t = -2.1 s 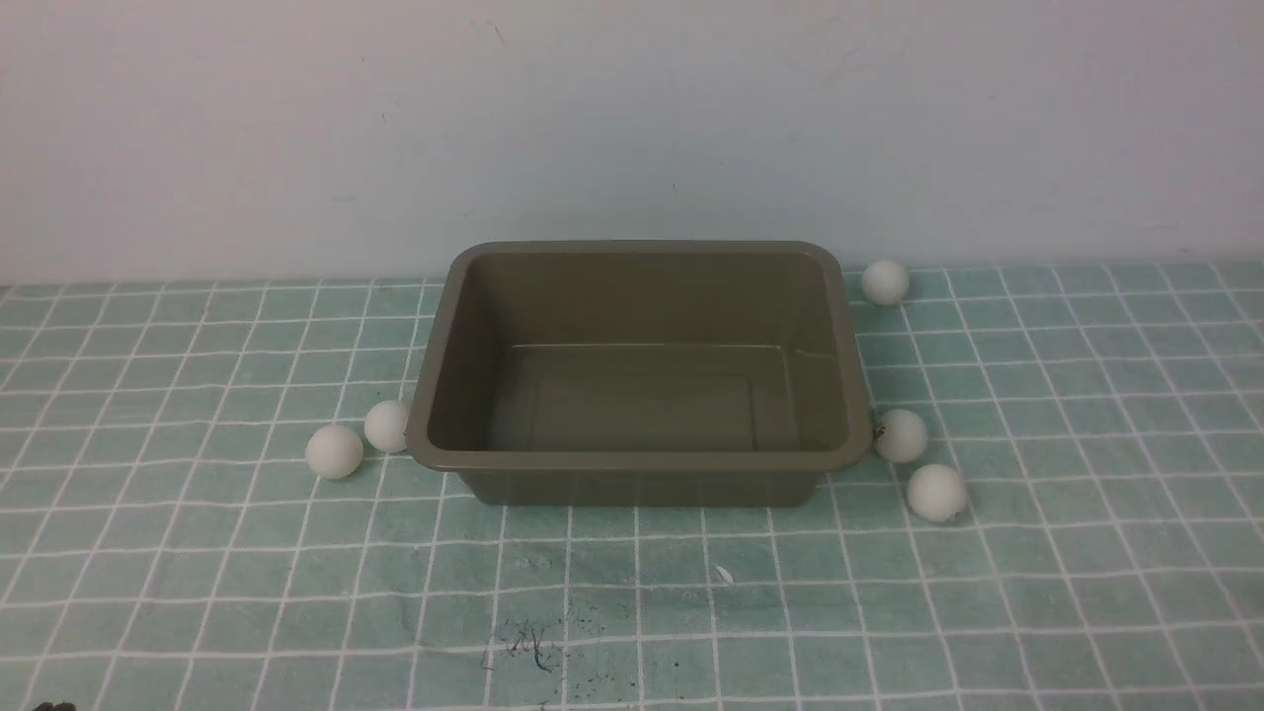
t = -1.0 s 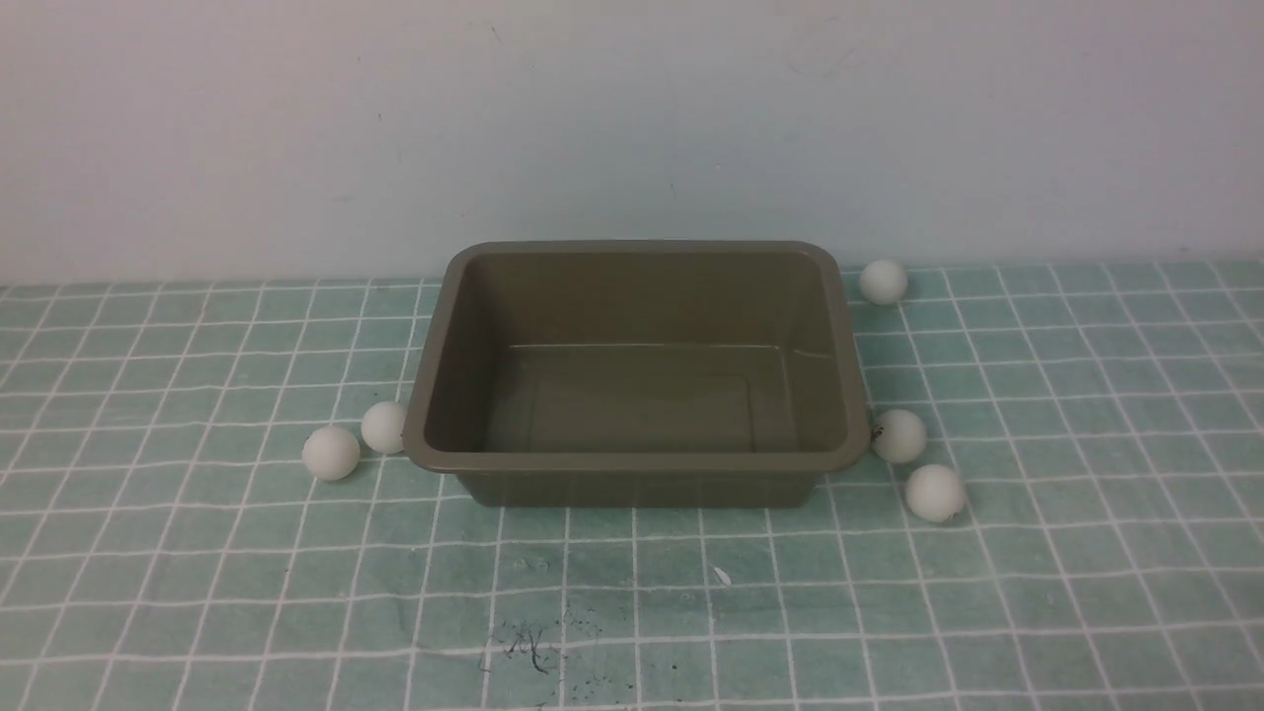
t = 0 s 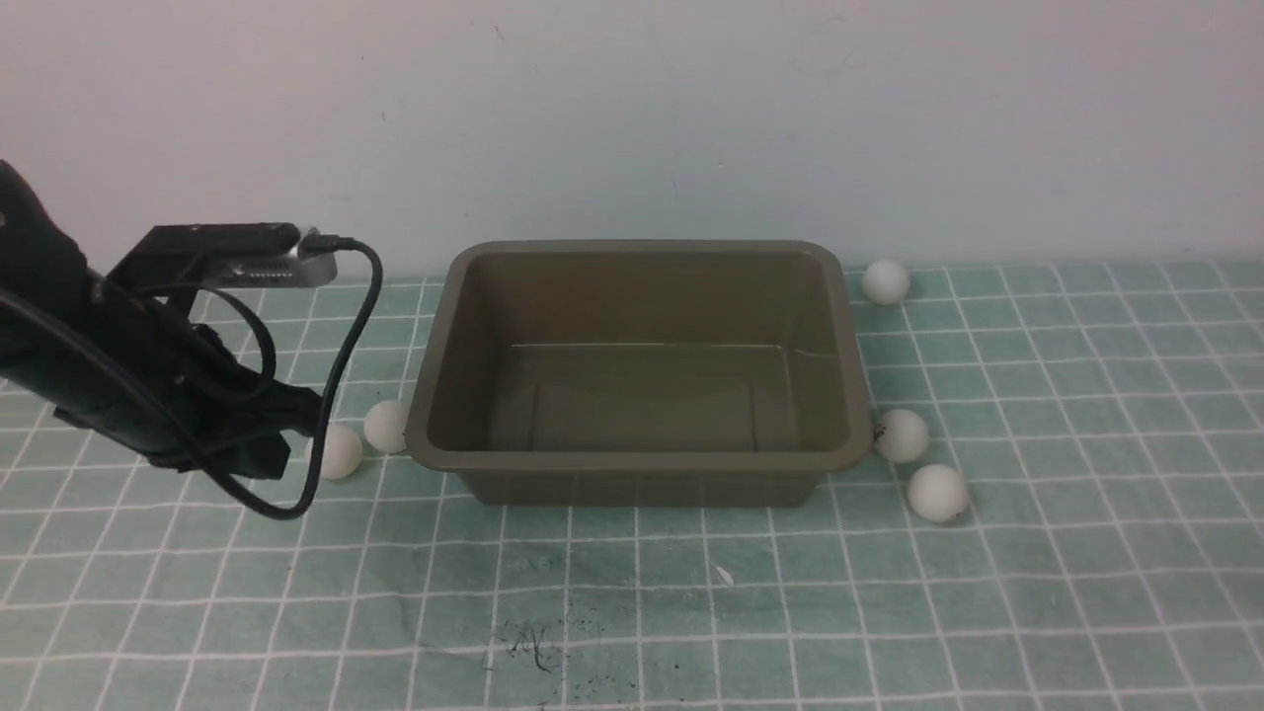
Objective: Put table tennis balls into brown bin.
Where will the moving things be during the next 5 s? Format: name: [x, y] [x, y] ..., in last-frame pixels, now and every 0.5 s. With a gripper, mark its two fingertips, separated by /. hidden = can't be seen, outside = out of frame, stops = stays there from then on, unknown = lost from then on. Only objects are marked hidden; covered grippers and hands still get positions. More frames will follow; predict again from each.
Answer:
white table tennis ball: [334, 450] [330, 452] [251, 417] [496, 419] [596, 466] [668, 469] [736, 471] [764, 474] [741, 474] [735, 473] [774, 476]
white table tennis ball: [389, 427] hidden [415, 363] hidden hidden hidden [422, 298] [462, 311] [615, 423] [640, 460] [583, 457]
white table tennis ball: [936, 492] [936, 492] [936, 492] [936, 492] [946, 332] [780, 371] [758, 367] [727, 352] [712, 354] [722, 355] [727, 356]
white table tennis ball: [901, 434] [901, 434] [901, 434] hidden [901, 434] [901, 434] [901, 434] [901, 434] [914, 397] [834, 364] [658, 382]
brown plastic bin: [640, 371] [640, 371] [640, 371] [640, 371] [640, 371] [653, 372] [675, 373] [671, 373] [661, 372] stops
robot's left gripper: [279, 463]/[279, 463] [306, 422]/[368, 433] [250, 412]/[298, 421] [467, 366]/[528, 386] [278, 264]/[282, 265] [387, 314]/[454, 312] [442, 323]/[478, 323] [475, 202]/[517, 214] [486, 279]/[523, 292] [308, 239]/[308, 239] [330, 330]/[330, 330]
robot's right gripper: outside outside [1122, 441]/[1150, 441] [898, 482]/[976, 471] [904, 338]/[958, 333] [762, 253]/[853, 237] [875, 223]/[971, 199] [959, 379]/[1030, 377] [875, 425]/[929, 428] [804, 264]/[850, 263] [887, 187]/[975, 185]

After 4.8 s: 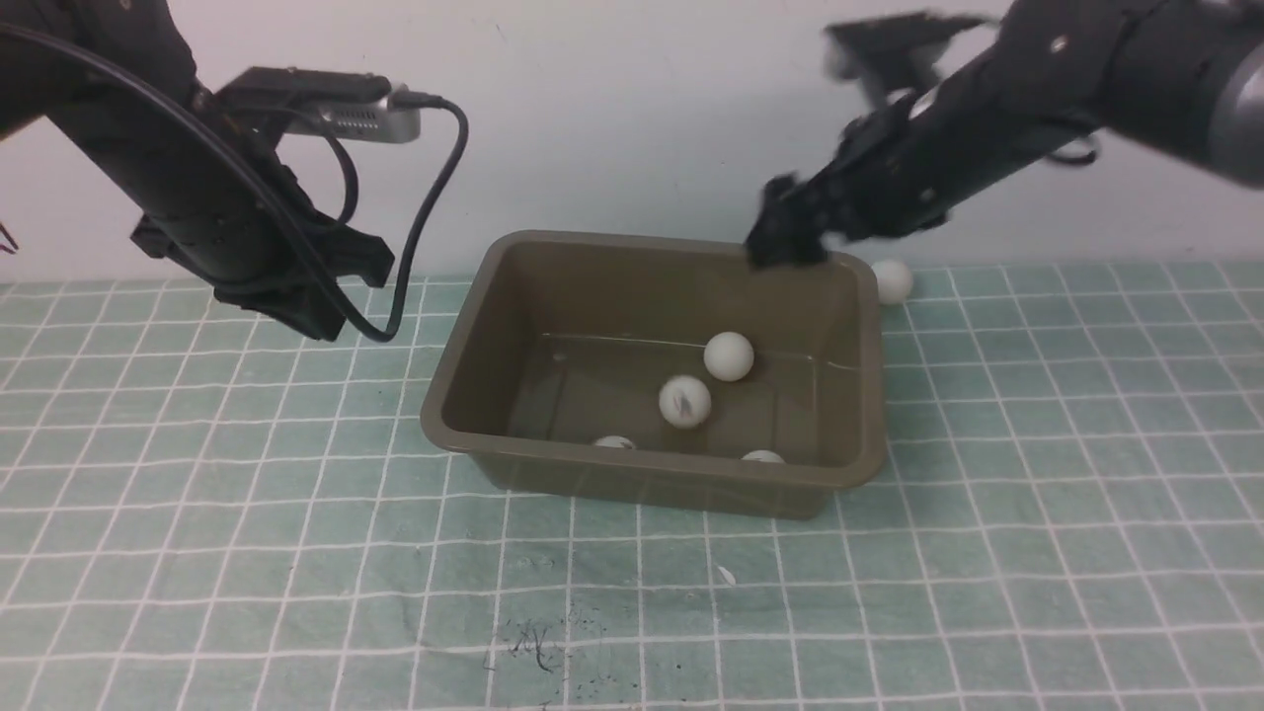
white table tennis ball: [762, 474] [790, 479] [796, 480] [780, 486] stops
white table tennis ball: [614, 460] [535, 452] [515, 452] stops
white table tennis ball: [683, 401] [619, 355] [591, 340] [618, 348] [656, 354] [675, 355] stops
white table tennis ball: [889, 282] [889, 282] [885, 280] [930, 251] [723, 371] [591, 464] [569, 458] [577, 457] stops
robot's left gripper: [332, 322]/[332, 322] [304, 283]/[304, 283] [231, 214]/[231, 214] [214, 223]/[214, 223] [177, 193]/[177, 193] outside outside outside outside outside outside
robot's right gripper: [771, 241]/[853, 221] [890, 251]/[959, 257] [861, 267]/[922, 276] [902, 237]/[943, 242] [720, 268]/[787, 257] [1203, 38]/[1221, 38] outside outside outside stops

